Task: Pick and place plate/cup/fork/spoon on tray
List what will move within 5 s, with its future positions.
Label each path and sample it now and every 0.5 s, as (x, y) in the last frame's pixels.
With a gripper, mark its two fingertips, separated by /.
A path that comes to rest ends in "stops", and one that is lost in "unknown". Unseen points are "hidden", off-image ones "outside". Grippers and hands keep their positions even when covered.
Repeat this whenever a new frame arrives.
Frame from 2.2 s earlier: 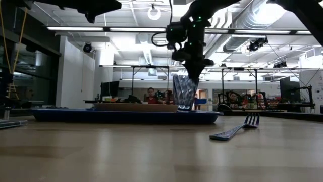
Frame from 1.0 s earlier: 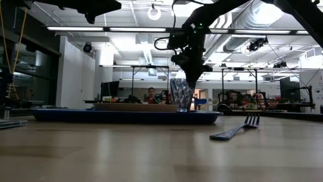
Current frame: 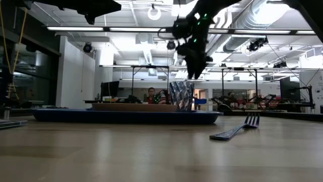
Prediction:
iridescent metal fork: (238, 127) (238, 127) (238, 127) (238, 127) (238, 127) (238, 127) (238, 127) (238, 127) (238, 127) (234, 126) (230, 125)
robot's left gripper: (121, 8)/(121, 8) (121, 8)/(121, 8) (121, 9)/(121, 9) (121, 9)/(121, 9) (121, 9)/(121, 9) (132, 11)/(132, 11) (182, 38)/(187, 34) (232, 59)/(246, 51) (232, 112)/(248, 112) (228, 124)/(243, 126) (234, 129)/(237, 130)
robot's right gripper: (191, 79)/(196, 80) (219, 49)/(223, 52) (218, 31)/(219, 41) (218, 26)/(218, 34) stops

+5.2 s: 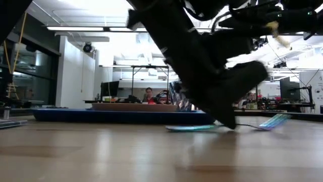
iridescent metal fork: (229, 124) (173, 71) (107, 69) hidden hidden hidden hidden hidden hidden hidden hidden
robot's left gripper: (228, 122)/(229, 123) (186, 53)/(186, 53) (104, 53)/(105, 52) (84, 98)/(84, 98) (79, 105)/(79, 104) (77, 108)/(79, 108) (77, 107)/(81, 107) (113, 38)/(117, 36) (109, 4)/outside (110, 6)/(108, 1) (110, 7)/(109, 3)
robot's right gripper: (218, 25)/(218, 34) (218, 28)/(218, 36) (218, 29)/(218, 37) (218, 30)/(218, 38) (218, 30)/(218, 38) (218, 30)/(218, 38) (218, 31)/(218, 39) (218, 30)/(218, 38) (218, 30)/(218, 38) (217, 30)/(218, 38) outside/(223, 2)

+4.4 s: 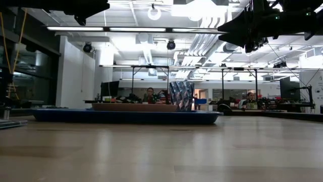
wooden-handled spoon: hidden hidden hidden hidden hidden hidden hidden hidden (280, 104) (188, 71) (176, 74)
robot's left gripper: (110, 6)/(108, 1) (110, 7)/(109, 3) (110, 8)/(109, 3) (110, 10)/(109, 6) (110, 10)/(109, 6) (110, 10)/(109, 6) (109, 12)/(108, 8) (109, 12)/(108, 8) (109, 12)/(108, 7) (114, 13)/(113, 8) (135, 44)/(136, 39)
robot's right gripper: (217, 30)/(218, 38) (222, 8)/(218, 20) (250, 15)/(240, 29) outside outside outside outside outside (294, 110)/(293, 110) (204, 79)/(204, 79) (188, 81)/(188, 81)

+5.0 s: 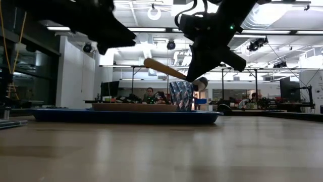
wooden-handled spoon: (176, 74) (178, 76) (178, 77) (179, 81) (161, 64) (149, 53) (145, 50) (157, 47) (161, 48) (162, 51) (165, 54)
robot's left gripper: (135, 44)/(136, 39) (161, 59)/(163, 50) (166, 79)/(168, 73) (162, 83)/(162, 83) (150, 72)/(150, 72) (126, 34)/(126, 35) (131, 45)/(131, 46) (140, 41)/(140, 43) (145, 43)/(144, 45) (146, 43)/(145, 48) (149, 33)/(150, 41)
robot's right gripper: (188, 81)/(188, 81) (191, 82)/(191, 82) (192, 83)/(192, 83) (191, 83)/(191, 83) (198, 62)/(195, 58) (194, 38)/(197, 45) (186, 38)/(191, 50) (186, 42)/(191, 54) (182, 50)/(186, 59) (184, 53)/(184, 54) (187, 47)/(187, 47)

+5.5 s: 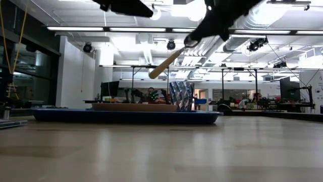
wooden-handled spoon: (173, 58) (165, 45) (160, 42) (144, 50) (118, 62) (92, 74) (82, 90) (82, 100) (84, 103) (86, 106) (87, 107)
blue tray: (127, 116) (127, 116) (127, 116) (127, 116) (127, 116) (127, 116) (127, 116) (127, 116) (130, 116) (135, 116) (137, 116)
tan plate: (134, 108) (134, 108) (134, 108) (134, 108) (134, 108) (134, 108) (134, 108) (134, 108) (137, 108) (140, 109) (143, 109)
robot's left gripper: (151, 15)/(152, 15) (152, 47)/(155, 43) (157, 59)/(159, 53) (158, 59)/(158, 58) (131, 47)/(131, 47) (90, 82)/(91, 81) (76, 105)/(77, 104) (77, 110)/(78, 109) (82, 117)/(83, 116) (87, 116)/(90, 114) (90, 115)/(92, 113)
robot's right gripper: (192, 39)/(192, 39) (181, 22)/(181, 22) (178, 19)/(178, 19) (179, 19)/(179, 19) (197, 12)/(199, 17) (199, 29)/(202, 34) (200, 33)/(203, 38) stops

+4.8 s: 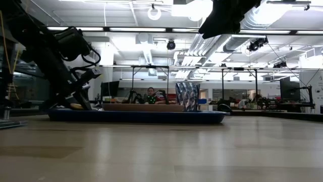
robot's left gripper: (88, 116)/(91, 114) (90, 115)/(94, 112) (88, 115)/(99, 107) (85, 114)/(96, 106) (84, 104)/(94, 99) (80, 100)/(80, 100) (75, 114)/(75, 114) (79, 113)/(79, 113) (85, 111)/(85, 111) (85, 111)/(85, 111) (79, 113)/(79, 113)

